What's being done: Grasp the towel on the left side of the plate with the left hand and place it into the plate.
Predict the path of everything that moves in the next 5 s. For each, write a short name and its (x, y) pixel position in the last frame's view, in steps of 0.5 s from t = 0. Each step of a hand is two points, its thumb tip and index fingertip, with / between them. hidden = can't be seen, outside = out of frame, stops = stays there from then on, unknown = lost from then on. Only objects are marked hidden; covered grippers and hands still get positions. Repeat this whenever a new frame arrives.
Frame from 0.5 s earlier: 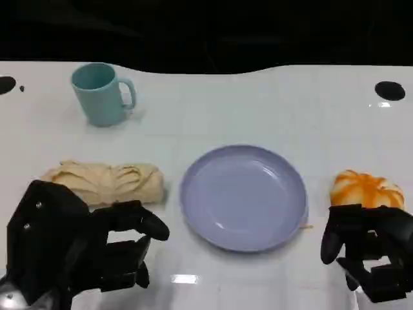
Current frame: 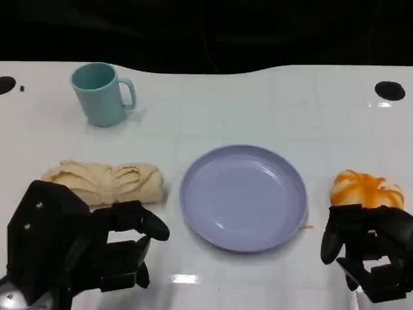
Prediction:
rolled beige towel: (103, 184) (103, 184) (103, 184) (103, 184) (103, 184) (102, 186) (103, 187) (120, 180) (159, 168) (194, 176) (226, 198)
left robot hand: (148, 238)/(165, 236) (144, 232)/(159, 216) (139, 227)/(154, 195) (130, 218)/(140, 168) (118, 206)/(122, 150) (113, 204)/(117, 161) (110, 203)/(113, 170) (125, 199)/(130, 163) (159, 190)/(169, 149) (185, 192)/(202, 146) (207, 202)/(233, 149)

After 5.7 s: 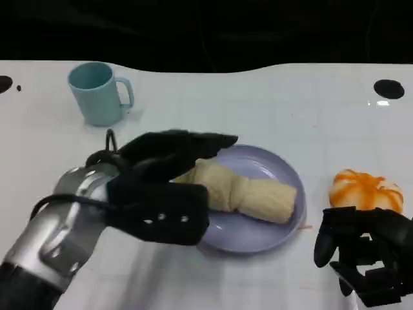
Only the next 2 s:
left robot hand: (199, 194)/(236, 138) (178, 201)/(205, 179) (159, 214)/(179, 214) (149, 231)/(164, 232) (148, 236)/(159, 237)

